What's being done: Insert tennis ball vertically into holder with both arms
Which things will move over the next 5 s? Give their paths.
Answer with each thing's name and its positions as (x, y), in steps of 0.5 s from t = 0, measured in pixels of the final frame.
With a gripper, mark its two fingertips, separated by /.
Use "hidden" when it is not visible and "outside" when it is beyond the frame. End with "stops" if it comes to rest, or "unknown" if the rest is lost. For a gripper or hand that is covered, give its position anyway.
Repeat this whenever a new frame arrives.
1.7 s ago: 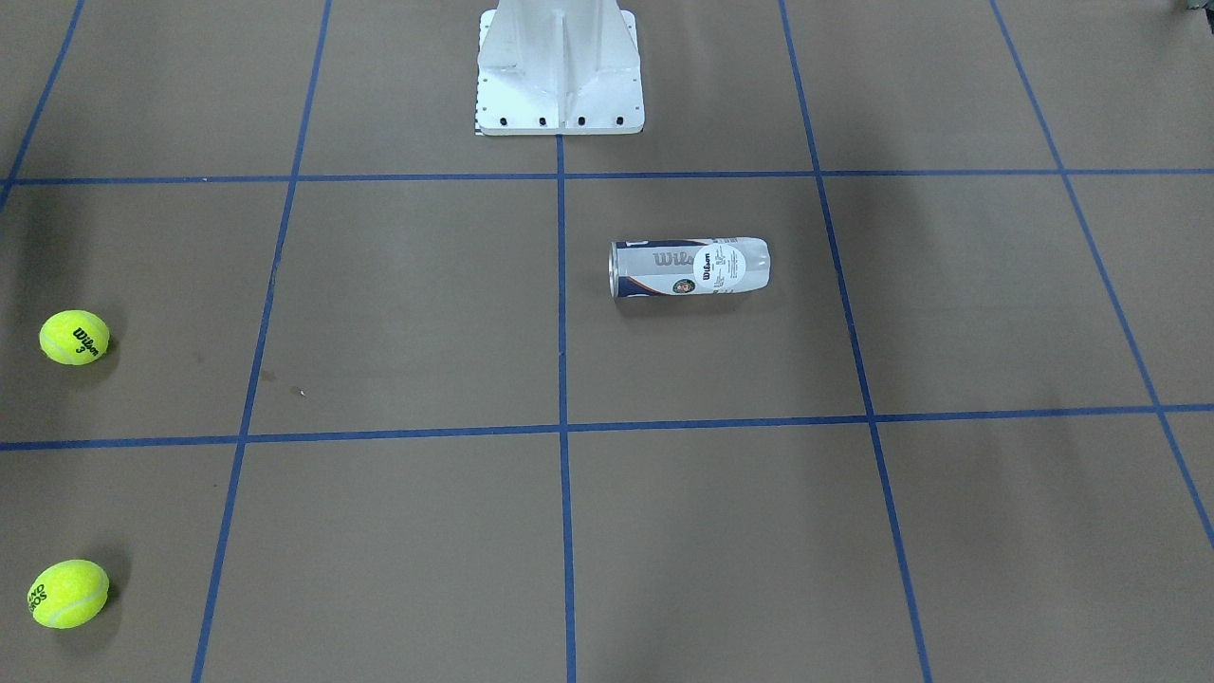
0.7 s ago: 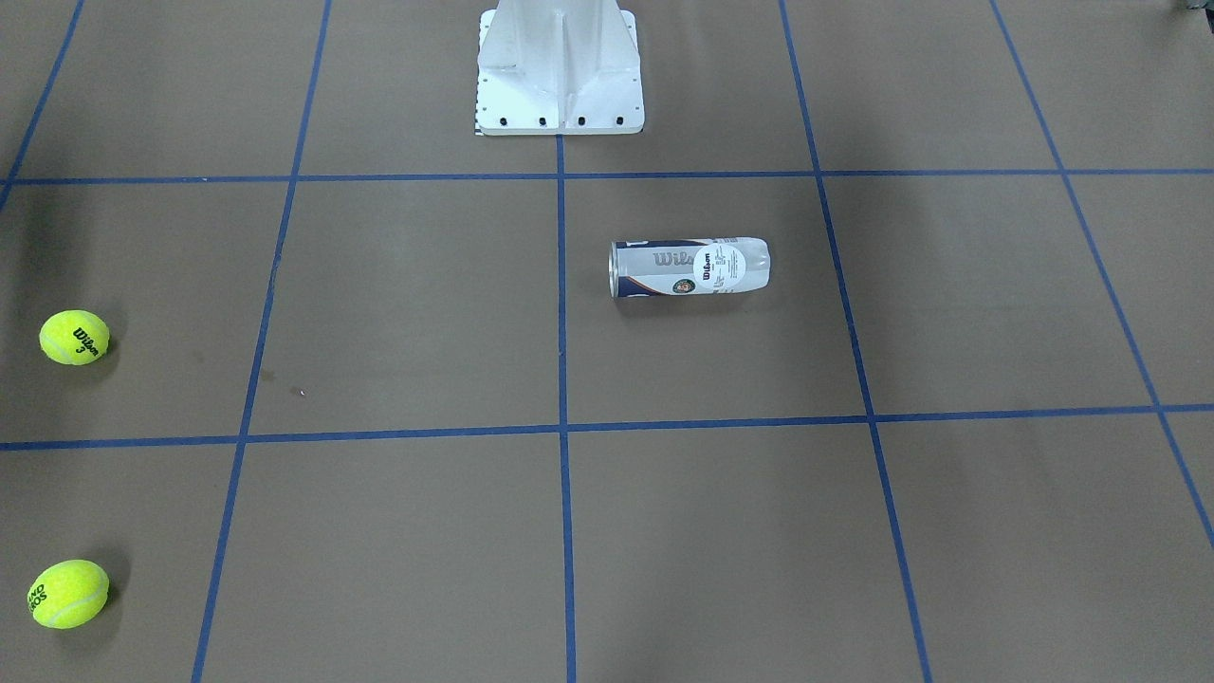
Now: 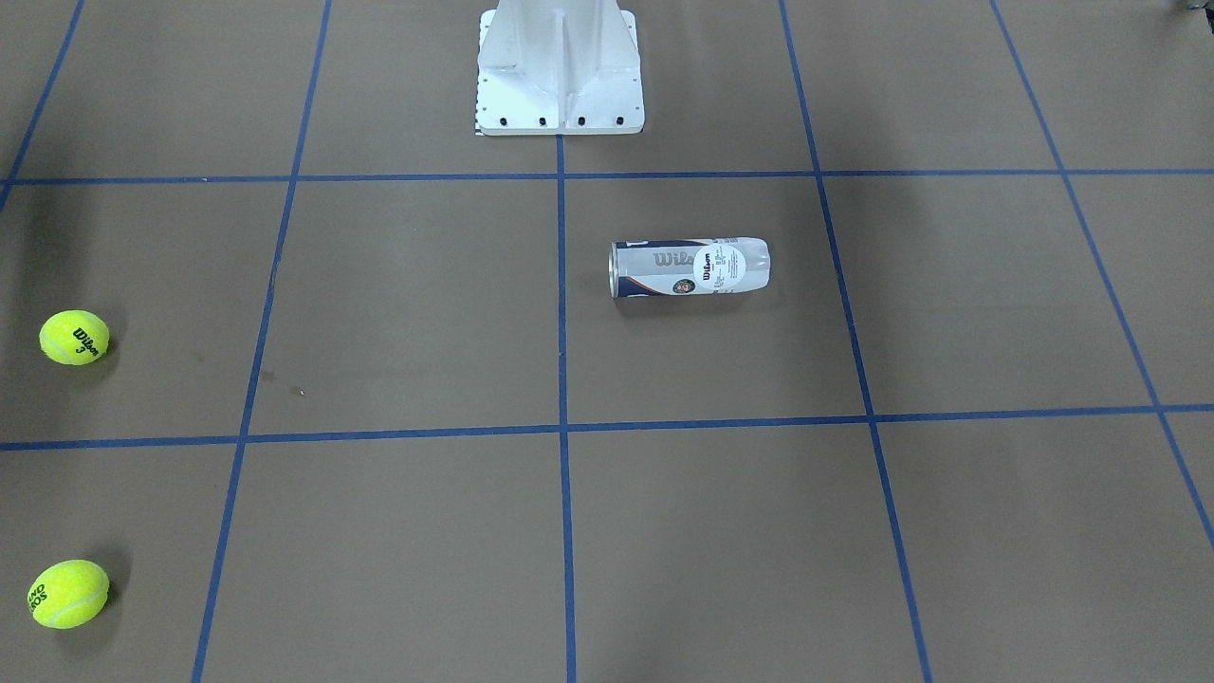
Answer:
robot's left gripper: outside (1208, 258)/(1141, 226) (1066, 300)/(1000, 249) (881, 297)/(834, 236) (763, 302)/(722, 242) (691, 288)/(656, 230) (652, 285)/(624, 228) (625, 287)/(609, 230) (616, 289)/(609, 234) stops

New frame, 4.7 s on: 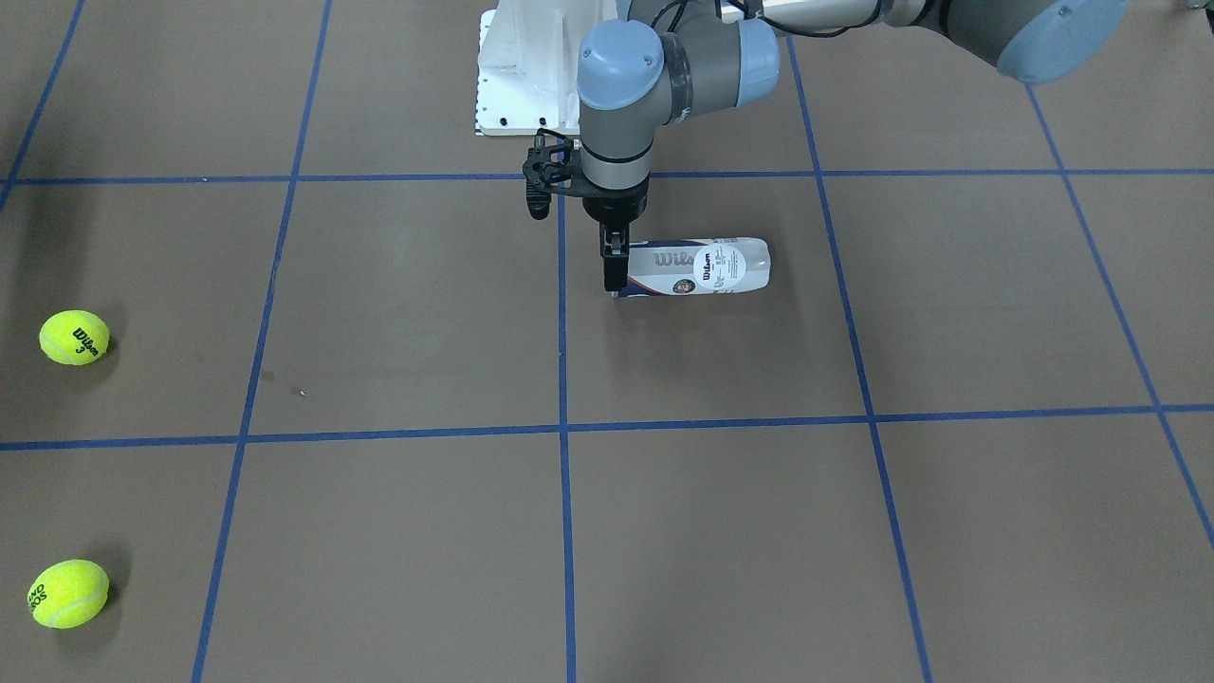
Wilson tennis ball can: (689, 268) (689, 268) (689, 268) (690, 268) (691, 269) (692, 269) (677, 258) (660, 245) (615, 254) (550, 279) (539, 284)
robot's left gripper: (613, 290)/(611, 237) (616, 295)/(614, 243) (609, 304)/(608, 253) (608, 306)/(608, 255) (614, 306)/(613, 255) (616, 305)/(614, 255) (613, 301)/(612, 258) (597, 279)/(596, 238) (549, 254)/(535, 212) (514, 286)/(486, 242) (528, 285)/(491, 240)

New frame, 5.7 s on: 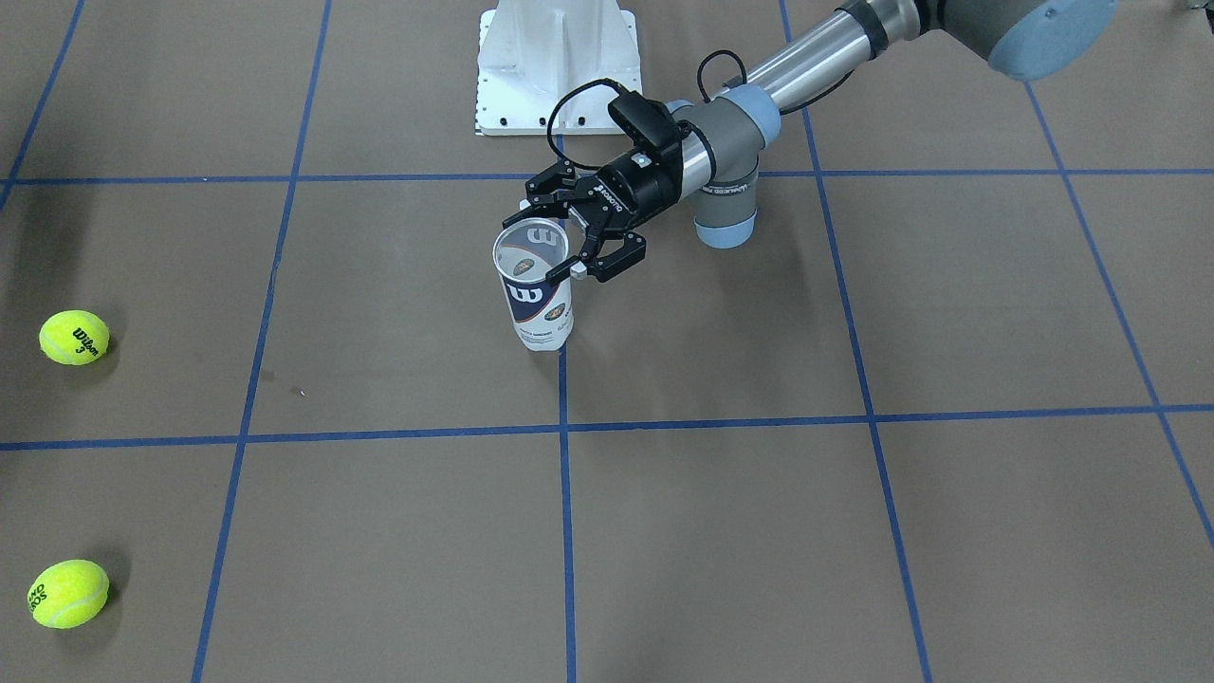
Wilson tennis ball can: (537, 286) (543, 288) (549, 289) (550, 289) (551, 290) (552, 290) stops
yellow tennis ball: (74, 338) (74, 338) (74, 338) (74, 338) (74, 338) (74, 338) (74, 338) (79, 337) (141, 331) (245, 322) (377, 289)
robot's left gripper: (544, 280)/(506, 235) (554, 276)/(515, 231) (561, 281)/(522, 237) (563, 283)/(524, 239) (564, 283)/(525, 240) (563, 283)/(524, 239) (563, 283)/(524, 239) (563, 283)/(524, 239) (564, 283)/(525, 239) (564, 283)/(525, 239) (575, 288)/(532, 243)
robot's right gripper: outside outside outside outside (55, 325)/outside (87, 330)/(12, 345) (98, 335)/(24, 350) (98, 344)/(42, 355) (128, 340)/(77, 351) (252, 333)/(205, 338) (401, 296)/(352, 297)

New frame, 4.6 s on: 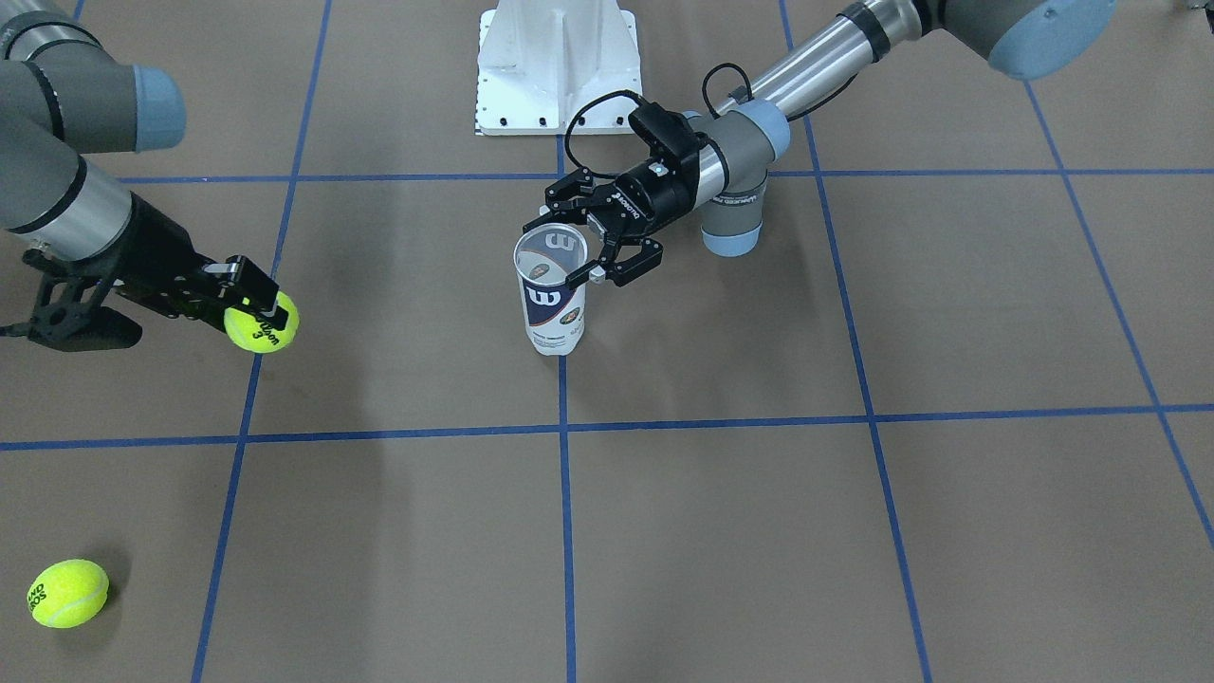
yellow tennis ball: (260, 321) (396, 284) (462, 264) (517, 247) (556, 245) (557, 277) (559, 310) (560, 328) stops
robot's right gripper: (276, 329)/(229, 333) (421, 289)/(372, 290) (543, 249)/(490, 249) (580, 240)/(527, 240) (582, 241)/(529, 241) (588, 239)/(519, 240) (590, 237)/(514, 237) (459, 286)/(384, 281) (191, 432)/(106, 425) (81, 572)/outside (102, 595)/(20, 569)

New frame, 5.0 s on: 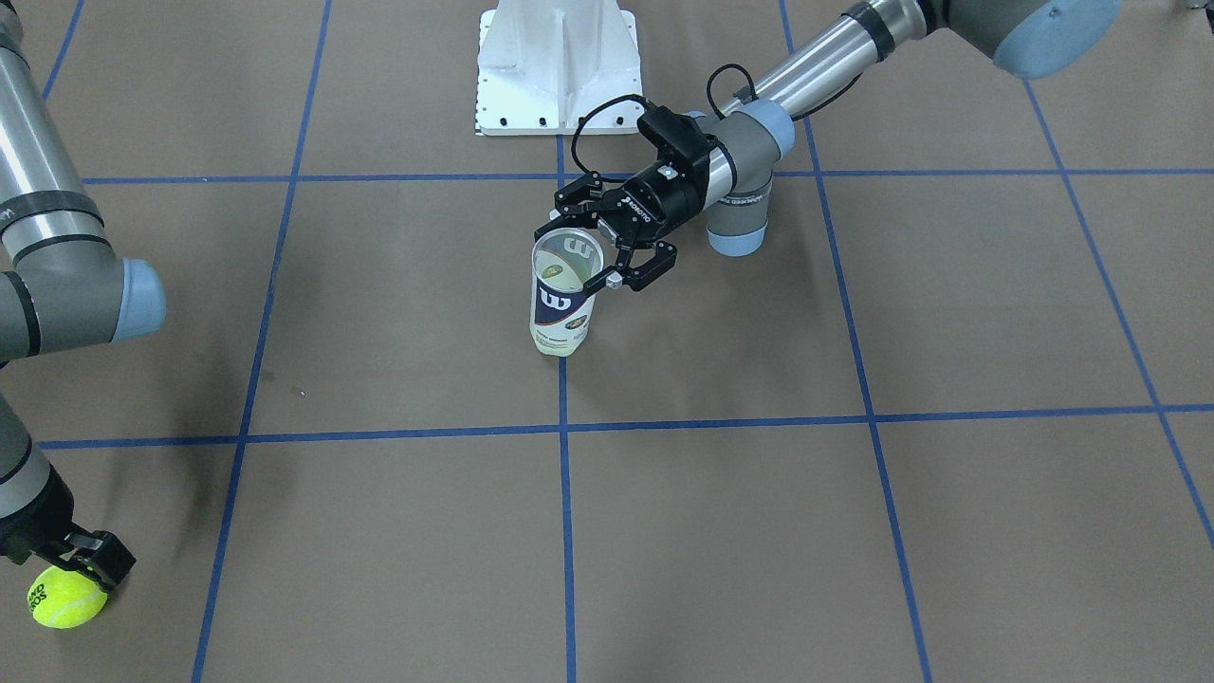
yellow tennis ball: (68, 594) (64, 596) (60, 599) (72, 586) (179, 480) (286, 374) (386, 297) (481, 241) (527, 227) (560, 224) (561, 254)
robot's right gripper: (102, 595)/(20, 569) (99, 599)/(18, 574) (81, 603)/(26, 585) (76, 609)/(25, 593) (136, 538)/(85, 520) (300, 368)/(255, 351) (413, 290)/(370, 275) (507, 232)/(462, 221) (564, 206)/(519, 197) (582, 215)/(537, 207) (588, 229)/(543, 221)

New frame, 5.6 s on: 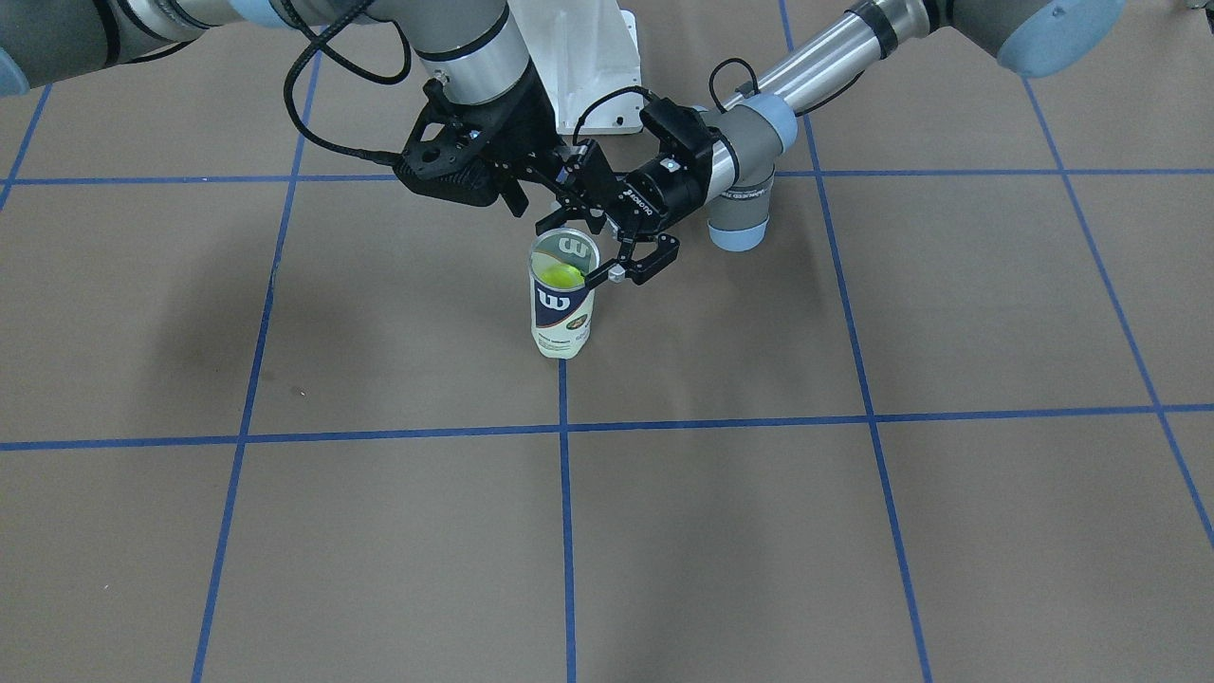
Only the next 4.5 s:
robot's left gripper: (584, 282)/(538, 235) (584, 260)/(535, 209) (632, 245)/(578, 191) (771, 331)/(698, 282) (978, 438)/(890, 406) (1182, 482)/(1089, 462) outside/(1207, 409) outside outside outside
robot's right gripper: (597, 229)/(524, 216) (593, 229)/(520, 215) (504, 246)/(434, 230) (319, 308)/(247, 291) (173, 369)/(92, 353) (71, 406)/outside outside outside outside outside

